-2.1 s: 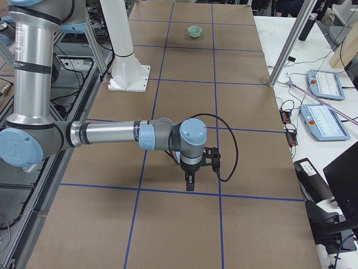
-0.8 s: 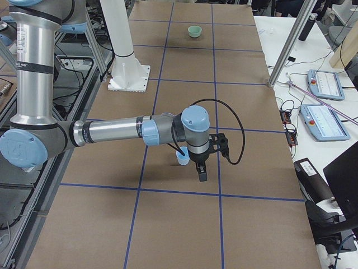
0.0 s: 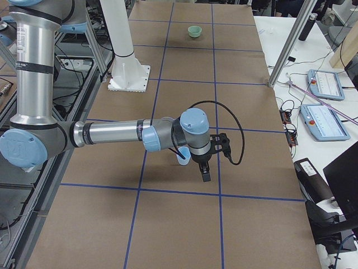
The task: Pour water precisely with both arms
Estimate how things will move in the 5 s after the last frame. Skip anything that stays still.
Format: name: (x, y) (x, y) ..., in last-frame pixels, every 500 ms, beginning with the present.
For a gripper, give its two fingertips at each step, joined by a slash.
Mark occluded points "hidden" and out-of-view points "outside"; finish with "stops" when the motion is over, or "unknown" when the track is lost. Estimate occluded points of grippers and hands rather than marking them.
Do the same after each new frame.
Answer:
pale green bowl: (195, 31) (195, 31) (195, 31) (195, 31) (195, 31) (195, 32) (199, 35) (203, 45) (201, 64) (196, 77) (195, 80)
robot's left gripper: outside (209, 8)/(207, 12) (205, 20)/(203, 25) (199, 23)/(196, 27) (197, 26)/(194, 29) (196, 29)/(196, 29) (201, 31)/(201, 31) (206, 43)/(206, 43) (201, 62)/(201, 62) (197, 74)/(197, 74) (199, 72)/(198, 75)
robot's right gripper: (203, 160)/(207, 179) (202, 160)/(206, 179) (201, 161)/(205, 180) (199, 162)/(203, 182) (198, 163)/(202, 182) (197, 164)/(201, 183) stops

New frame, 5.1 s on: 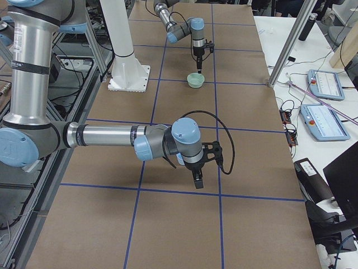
robot's left gripper: (201, 69)/(200, 73) (206, 46)/(204, 51) (209, 21)/(204, 27) (213, 1)/(208, 7) outside/(207, 0) outside stops
robot's right gripper: (197, 165)/(201, 185) (201, 156)/(203, 175) (202, 127)/(201, 145) (195, 108)/(191, 124) (192, 109)/(185, 123) (189, 117)/(180, 129) (184, 131)/(174, 141) (182, 137)/(172, 146) (183, 147)/(172, 156) (185, 149)/(173, 158) (188, 154)/(176, 162)

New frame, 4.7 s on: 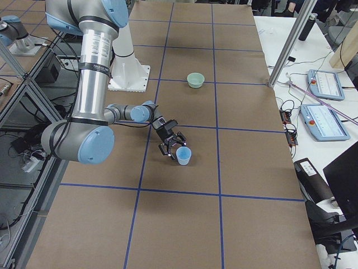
light blue cup: (183, 156) (183, 158) (182, 161) (183, 162) (188, 159) (199, 134) (209, 110) (208, 94) (199, 84) (196, 82) (194, 81)
robot's right gripper: (186, 151)/(175, 160) (189, 156)/(177, 164) (189, 161)/(177, 169) (190, 163)/(179, 170) (196, 160)/(187, 166) (212, 136)/(204, 142) (218, 106)/(214, 113) (212, 89)/(215, 96) (200, 81)/(206, 86) (193, 79)/(201, 83) (191, 79)/(199, 82)

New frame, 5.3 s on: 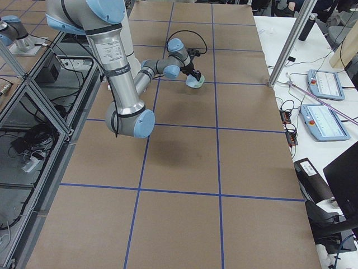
light blue cup: (193, 81) (193, 79) (192, 78) (192, 77) (192, 77) (192, 77) (192, 77) (191, 77) (191, 77) (199, 72) (208, 67)
robot's right gripper: (191, 78)/(199, 81) (191, 77)/(199, 80) (191, 75)/(198, 78) (192, 75)/(199, 77) (192, 77)/(199, 79) (191, 77)/(199, 79) (190, 78)/(198, 79) (189, 78)/(197, 80) (190, 77)/(198, 78) (196, 71)/(203, 74) (209, 64)/(215, 70)

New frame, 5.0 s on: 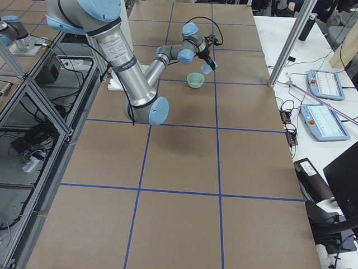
light blue cup: (208, 67) (216, 80) (225, 94) (229, 111) (219, 138) (213, 141) (210, 142) stops
robot's right gripper: (209, 64)/(214, 70) (226, 66)/(231, 73) (235, 79)/(238, 87) (232, 108)/(234, 117) (221, 135)/(222, 145) (214, 139)/(216, 148) (212, 136)/(215, 149) (213, 128)/(216, 141) (214, 126)/(217, 138) (221, 127)/(226, 140) (228, 133)/(234, 148)

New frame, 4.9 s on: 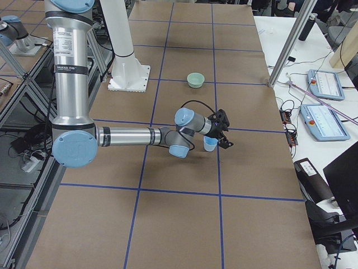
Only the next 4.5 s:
robot's left gripper: outside outside outside/(211, 2) (213, 13)/(212, 18) (206, 36)/(205, 41) (201, 54)/(201, 60) (197, 61)/(197, 68) (197, 67)/(197, 74) (196, 72)/(196, 77) (196, 74)/(196, 74)
robot's right gripper: (227, 131)/(232, 145) (228, 143)/(234, 159) (220, 159)/(229, 176) (210, 168)/(217, 187) (207, 175)/(213, 193) (208, 175)/(214, 194) stops

